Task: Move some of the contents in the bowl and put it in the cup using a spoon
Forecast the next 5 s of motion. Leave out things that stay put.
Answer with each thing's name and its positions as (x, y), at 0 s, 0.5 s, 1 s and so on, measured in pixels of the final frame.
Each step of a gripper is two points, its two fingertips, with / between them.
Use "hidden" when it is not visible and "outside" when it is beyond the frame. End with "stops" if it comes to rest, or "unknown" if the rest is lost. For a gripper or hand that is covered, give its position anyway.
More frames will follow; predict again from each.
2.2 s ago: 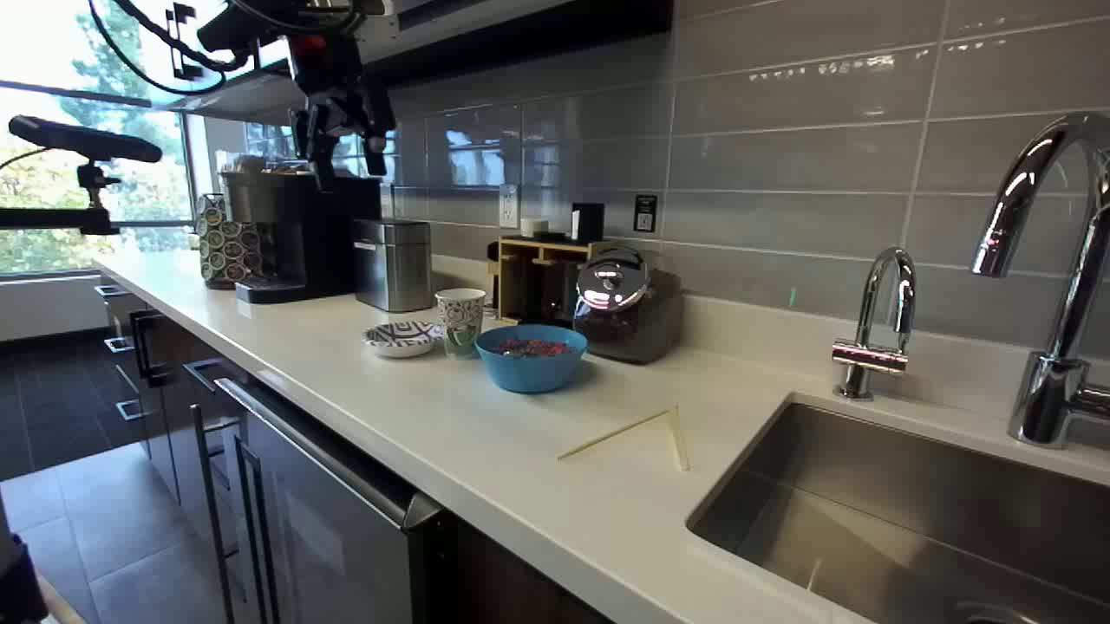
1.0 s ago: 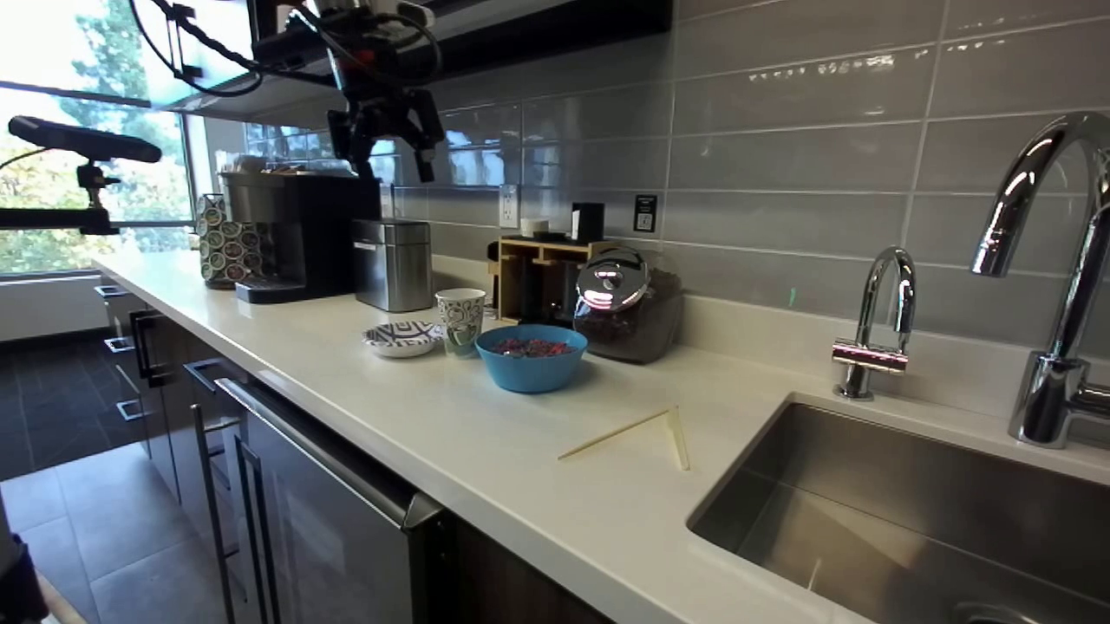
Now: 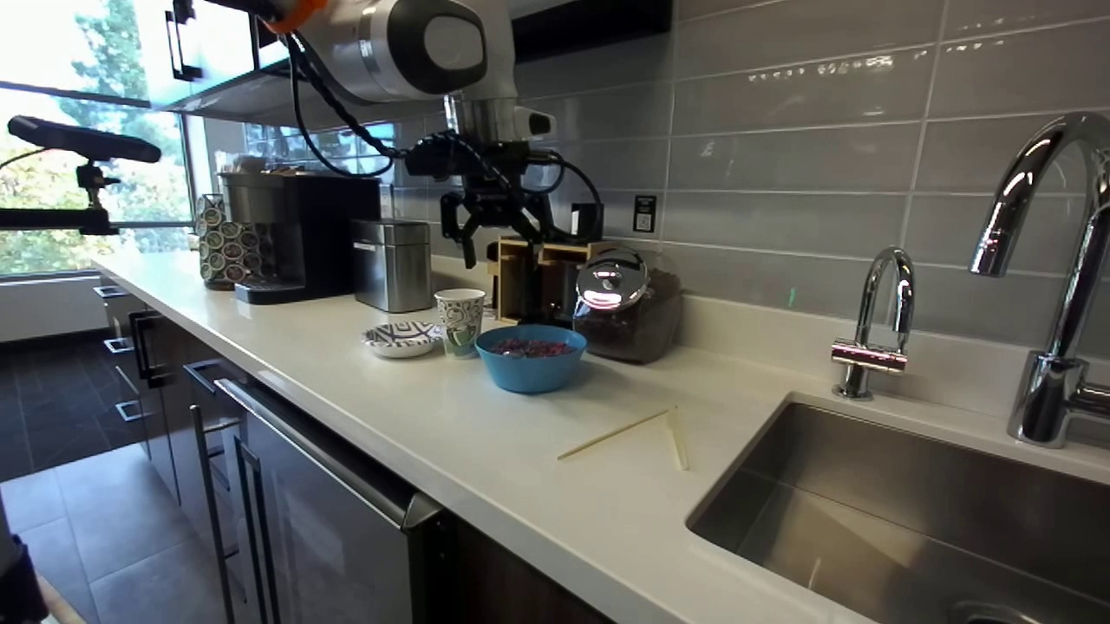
small metal spoon: (515, 345) (515, 345) (515, 345) (515, 345) (515, 345) (516, 346) (516, 346) (516, 346) (513, 343) (511, 339) (528, 324)
gripper: (532, 267)/(474, 267) (540, 279)/(482, 279) (543, 321)/(484, 318) (550, 337)/(492, 335) (536, 350)/(498, 349) (529, 354)/(515, 354) (533, 358)/(516, 357) (521, 362)/(515, 362) (517, 357)/(511, 356) (511, 348)/(505, 347) (537, 327)/(531, 327)

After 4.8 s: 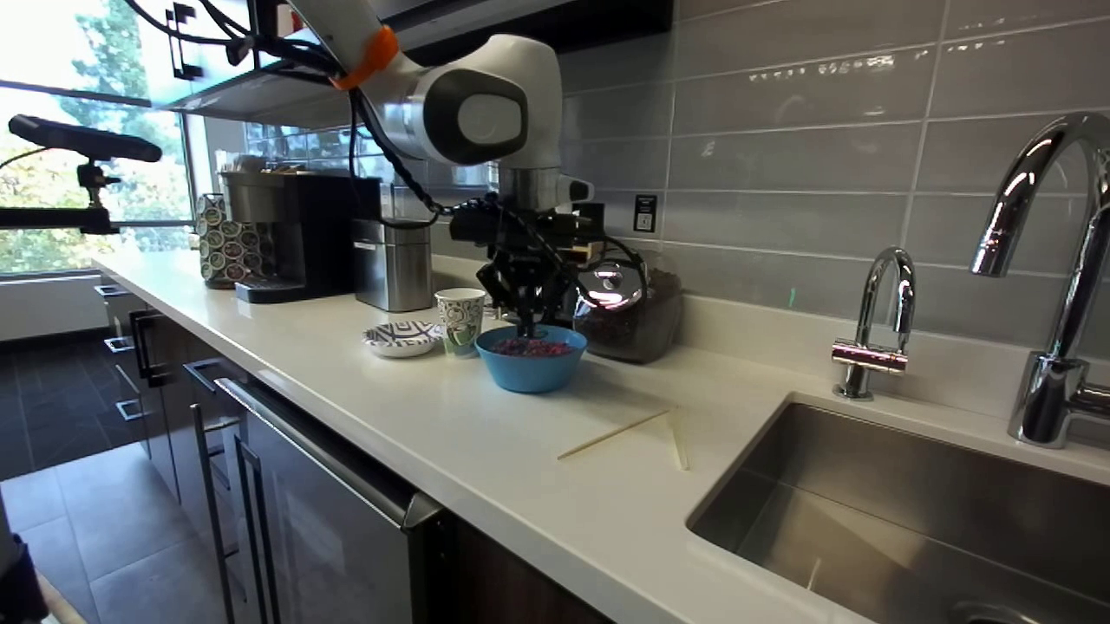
small metal spoon: (522, 328) (536, 319) (545, 321) (538, 329) (542, 333) (536, 335) (530, 339) (523, 342) stops
gripper: (529, 335)/(522, 335) (546, 325)/(540, 326) (553, 325)/(547, 327) (548, 333)/(543, 336) (555, 332)/(550, 336) (551, 342)/(546, 345) (545, 349)/(539, 352) (531, 358)/(525, 360) (524, 361)/(518, 361) stops

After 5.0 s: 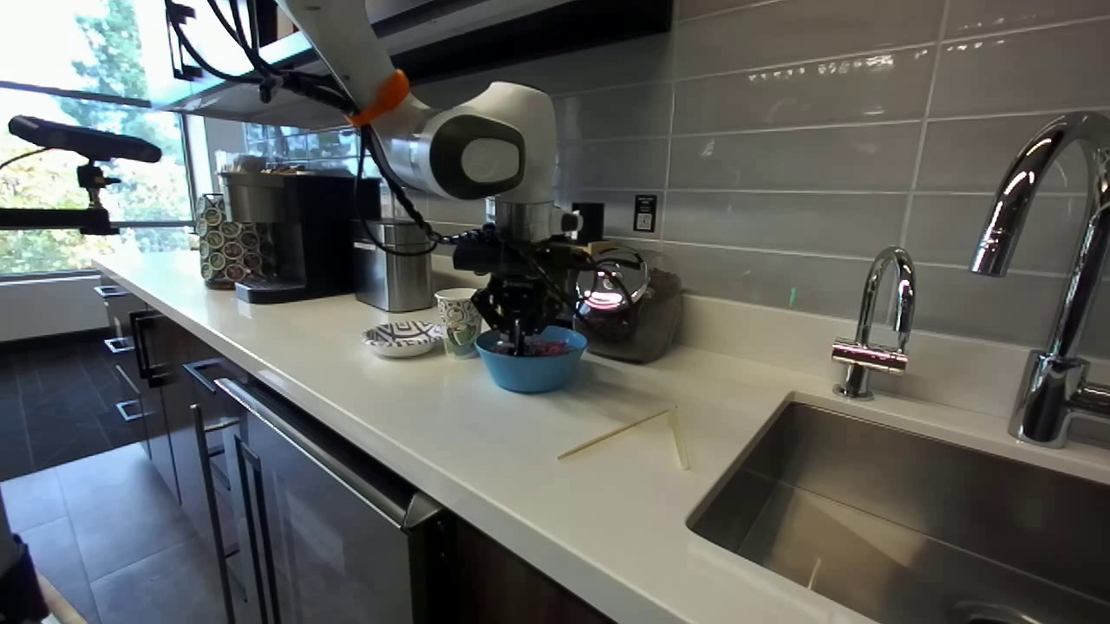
small metal spoon: (515, 345) (517, 340) (520, 333) (518, 321) (503, 302) (478, 278) (465, 259) stops
gripper: (520, 355)/(514, 355) (518, 347)/(512, 346) (523, 339)/(517, 339) (524, 327)/(518, 326) (510, 309)/(504, 309) (484, 288)/(478, 288) (469, 265)/(464, 265) stops

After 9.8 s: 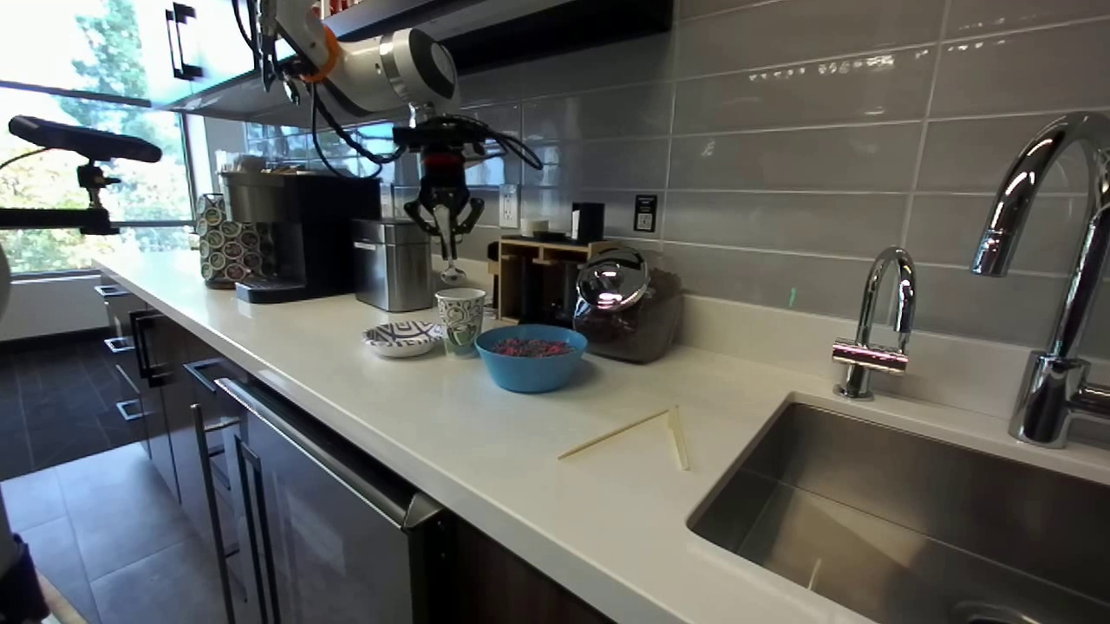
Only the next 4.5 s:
small metal spoon: (449, 260) (451, 257) (447, 244) (465, 263) (482, 282) (501, 309) (519, 339) stops
gripper: (455, 257)/(450, 258) (455, 258)/(449, 258) (451, 249)/(445, 249) (473, 249)/(467, 248) (496, 280)/(491, 279) (513, 325)/(508, 323) (528, 341)/(524, 340) (529, 343)/(524, 342) (538, 345)/(514, 339) (545, 314)/(505, 311)

